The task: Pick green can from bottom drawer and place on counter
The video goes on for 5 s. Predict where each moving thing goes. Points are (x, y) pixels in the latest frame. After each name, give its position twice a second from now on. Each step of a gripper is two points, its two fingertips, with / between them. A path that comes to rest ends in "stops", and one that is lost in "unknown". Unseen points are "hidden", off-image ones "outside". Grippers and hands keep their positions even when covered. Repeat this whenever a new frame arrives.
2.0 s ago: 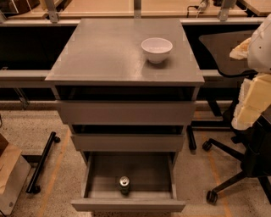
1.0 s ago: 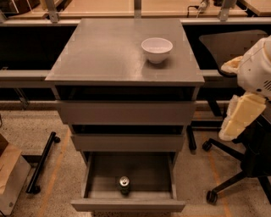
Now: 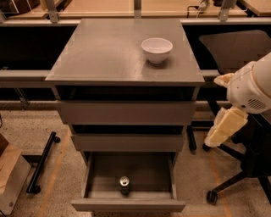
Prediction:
robot gripper: (208, 144)/(215, 81) (195, 149)/(202, 89) (182, 154)/(189, 97) (170, 161)/(178, 107) (163, 171)/(171, 120) (155, 175)/(164, 129) (151, 175)/(160, 129) (144, 175)/(152, 131) (140, 176)/(147, 134) (137, 179)/(145, 138) (136, 184)/(143, 144)

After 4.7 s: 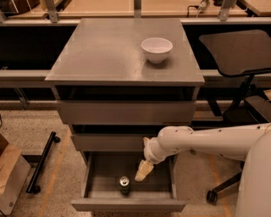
robot gripper: (137, 180)/(144, 139) (135, 186)/(143, 147) (132, 189)/(141, 151) (130, 189)/(139, 153) (127, 189)/(138, 155) (122, 188)/(133, 156) (120, 189)/(131, 159) (118, 189)/(128, 163) (116, 189)/(124, 170) (116, 188)/(121, 176) (117, 187)/(121, 177)

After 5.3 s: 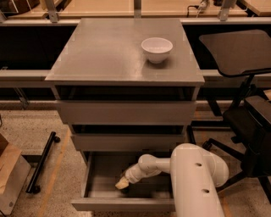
green can: (124, 184) (127, 176) (127, 166) (129, 157) (131, 148) (130, 143) (130, 142) (127, 131) (124, 120) (122, 111) (123, 106)
robot gripper: (117, 186)/(121, 176) (119, 178)/(122, 168) (120, 168)/(121, 157) (123, 160)/(123, 148) (125, 151)/(124, 138) (124, 146)/(123, 133) (124, 145)/(122, 133) (121, 135)/(118, 122) (118, 126)/(113, 111) (117, 117)/(111, 102) (117, 111)/(112, 96)

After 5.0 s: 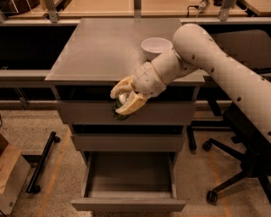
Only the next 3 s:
green can: (123, 106) (127, 82) (129, 64) (130, 50) (133, 41) (132, 43) (133, 50)
robot gripper: (117, 111)/(112, 96) (122, 88)/(117, 70) (124, 70)/(119, 52) (124, 55)/(119, 38) (126, 45)/(124, 29) (126, 47)/(123, 32) (127, 54)/(124, 39)

